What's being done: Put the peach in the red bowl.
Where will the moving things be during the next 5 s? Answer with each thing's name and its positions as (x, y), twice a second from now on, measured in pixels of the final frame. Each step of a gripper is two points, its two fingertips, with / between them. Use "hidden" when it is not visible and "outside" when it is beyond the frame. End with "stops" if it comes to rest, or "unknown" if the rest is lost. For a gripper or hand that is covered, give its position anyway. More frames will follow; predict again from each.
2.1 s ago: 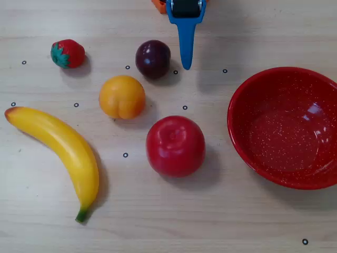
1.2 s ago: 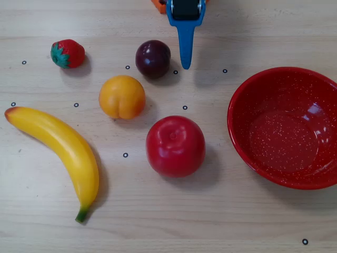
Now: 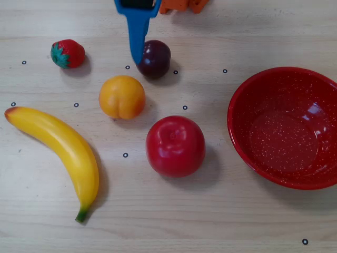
blue gripper: (137, 63)/(143, 41) (121, 94)/(128, 53) (115, 110)/(123, 62) (116, 118)/(122, 69) (117, 124)/(122, 73) (119, 131)/(122, 77) (120, 135)/(122, 80) (121, 137)/(122, 82) (122, 138)/(122, 83) (122, 136)/(121, 84) (124, 133)/(121, 85)

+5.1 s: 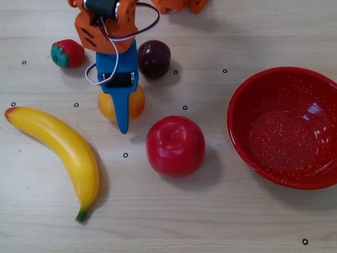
yellow-orange peach: (121, 101) (120, 103) (119, 105) (120, 101) (123, 91) (147, 72) (185, 45) (271, 68) (298, 130) (291, 130) (294, 130)
blue gripper: (124, 133)/(121, 85) (122, 133)/(120, 86) (121, 134)/(119, 87) (122, 130)/(120, 84) (125, 122)/(121, 75) (151, 104)/(144, 57) (194, 80)/(182, 32) (289, 101)/(256, 55) (323, 157)/(280, 119) (330, 166)/(269, 119) (333, 93)/(267, 74)

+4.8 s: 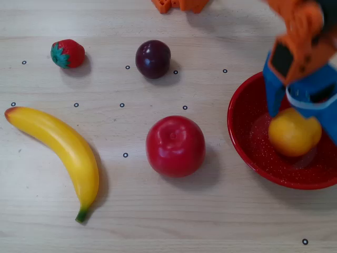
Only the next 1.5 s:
blue gripper: (336, 152)/(273, 115) (326, 4)/(259, 12) (211, 0)/(192, 9) (189, 59)/(186, 57)

